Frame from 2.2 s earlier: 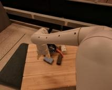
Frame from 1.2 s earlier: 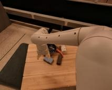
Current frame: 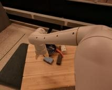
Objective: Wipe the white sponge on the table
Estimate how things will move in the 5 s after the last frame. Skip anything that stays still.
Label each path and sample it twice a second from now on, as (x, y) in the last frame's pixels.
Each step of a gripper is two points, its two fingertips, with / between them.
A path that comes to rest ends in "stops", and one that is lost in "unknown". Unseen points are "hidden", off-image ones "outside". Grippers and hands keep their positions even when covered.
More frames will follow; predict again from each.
robot's right gripper: (39, 59)/(49, 57) (33, 54)/(43, 50) (33, 53)/(43, 48) (38, 59)/(48, 55) (42, 62)/(51, 59) (43, 62)/(52, 59) (46, 63)/(55, 60) (46, 63)/(54, 60) (46, 62)/(53, 58) (46, 64)/(53, 59) (48, 63)/(52, 61)

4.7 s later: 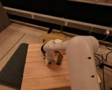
blue-gray sponge: (48, 60) (48, 60) (45, 65) (48, 69) (51, 65) (50, 62) (47, 61) (44, 62) (47, 66) (50, 68) (54, 64)
robot's right gripper: (46, 64)/(53, 60) (49, 62)/(51, 61) (47, 67)/(48, 66) (49, 72)/(50, 72) (54, 67)/(54, 67) (51, 64)/(52, 63) (45, 62)/(46, 62) (42, 65)/(42, 65) (44, 70)/(45, 70) (51, 71)/(52, 70) (54, 67)/(55, 66)

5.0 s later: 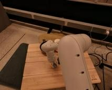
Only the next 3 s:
blue-gray sponge: (54, 64) (51, 64) (48, 64) (45, 64) (47, 62) (48, 61) (48, 61)
robot's right gripper: (54, 67)/(55, 66) (54, 64)/(54, 64) (50, 63)/(50, 63) (45, 66)/(46, 66) (47, 67)/(48, 67) (46, 65)/(52, 62) (44, 66)/(54, 60)

